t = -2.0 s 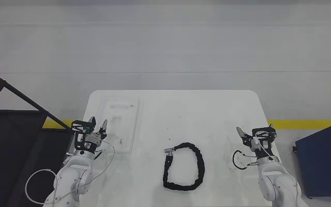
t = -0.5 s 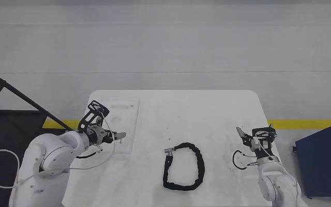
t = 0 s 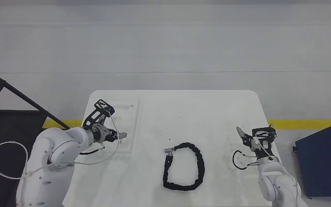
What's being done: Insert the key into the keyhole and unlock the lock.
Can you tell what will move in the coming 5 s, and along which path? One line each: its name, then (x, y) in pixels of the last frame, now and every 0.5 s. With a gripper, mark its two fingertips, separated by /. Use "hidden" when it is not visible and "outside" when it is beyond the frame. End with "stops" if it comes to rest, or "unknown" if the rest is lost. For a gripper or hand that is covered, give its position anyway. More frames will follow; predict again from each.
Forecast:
silver key: (121, 141) (121, 141) (121, 141) (121, 141) (121, 141) hidden hidden hidden (125, 117) (134, 123) (134, 124)
robot's left gripper: (104, 120)/(128, 137) (103, 122)/(129, 138) (112, 129)/(136, 145) (114, 135)/(131, 146) (116, 137)/(128, 145) (117, 138)/(126, 145) (120, 139)/(125, 142) (120, 137)/(120, 137) (119, 121)/(119, 121) (130, 122)/(130, 122) (129, 122)/(129, 122)

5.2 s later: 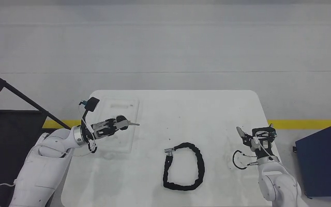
silver key: (133, 124) (133, 124) (142, 128) (154, 134) (159, 136) (159, 136) (159, 136) (159, 136) (159, 136) (158, 138) (157, 139)
robot's left gripper: (129, 122)/(129, 122) (129, 122)/(129, 122) (134, 125)/(134, 126) (156, 133)/(156, 133) (156, 133)/(156, 133) (156, 133)/(156, 133) (156, 133)/(156, 133) (156, 133)/(156, 133) (156, 133)/(156, 133) (156, 133)/(157, 134) (152, 123)/(152, 146)
robot's right gripper: (235, 129)/(268, 125) (199, 129)/(227, 114) (185, 130)/(211, 113) (180, 143)/(203, 122) (165, 160)/(177, 137) (164, 157)/(177, 136) (162, 160)/(166, 138) (158, 144)/(160, 134) (160, 140)/(160, 139) (159, 144)/(159, 143) (162, 143)/(162, 143)

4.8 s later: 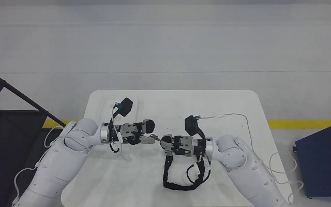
robot's left gripper: (154, 125)/(155, 143) (152, 123)/(152, 146) (152, 123)/(152, 146) (154, 126)/(154, 150) (155, 128)/(153, 152) (154, 130)/(153, 155) (157, 137)/(157, 150) (157, 139)/(156, 149) (157, 145)/(157, 145) stops

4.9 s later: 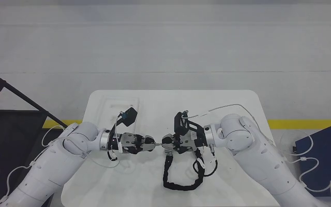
silver key: (158, 144) (158, 144) (153, 135) (144, 128) (132, 120) stops
robot's left gripper: (156, 147)/(156, 147) (156, 147)/(156, 147) (151, 138)/(151, 138) (142, 131)/(142, 132) (130, 123)/(130, 124) stops
robot's right gripper: (162, 146)/(162, 146) (162, 148)/(163, 137) (171, 146)/(176, 120) (181, 141)/(187, 118) (176, 145)/(184, 119) (175, 140)/(178, 109) (181, 145)/(183, 115) (180, 150)/(177, 131) (178, 144)/(177, 143) (178, 149)/(177, 143) (179, 151)/(176, 140)

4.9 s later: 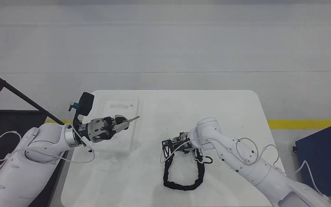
black chain lock: (184, 167) (182, 166) (181, 166) (180, 165) (164, 168) (165, 165) (168, 155) (171, 150) (171, 140) (170, 144) (167, 155)
robot's right gripper: (178, 152)/(176, 140) (178, 149)/(176, 142) (177, 146)/(176, 146) (168, 144)/(168, 143) (159, 155)/(159, 154) (165, 145)/(165, 145) (167, 144)/(166, 144) (173, 133)/(173, 132) (174, 127)/(174, 126) (172, 133)/(172, 132) (168, 139)/(168, 139)

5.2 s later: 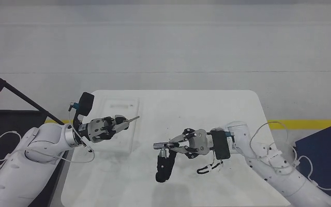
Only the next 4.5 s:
silver key: (132, 120) (132, 120) (132, 120) (132, 120) (135, 122) (139, 128) (139, 130) (140, 131) (143, 132) (144, 132)
black chain lock: (165, 160) (170, 150) (165, 148) (164, 148) (165, 144) stops
robot's left gripper: (130, 123)/(130, 124) (130, 123)/(130, 124) (130, 123)/(130, 124) (130, 123)/(130, 124) (134, 123)/(134, 124) (138, 132)/(138, 132) (136, 135)/(136, 135) (137, 133)/(137, 133) (142, 134)/(142, 134) (143, 135)/(143, 135)
robot's right gripper: (168, 147)/(168, 146) (172, 140)/(172, 139) (165, 135)/(165, 134) (167, 129)/(167, 128) (167, 129)/(167, 128) (167, 129)/(167, 128) (166, 128)/(166, 128) (169, 129)/(169, 128) stops

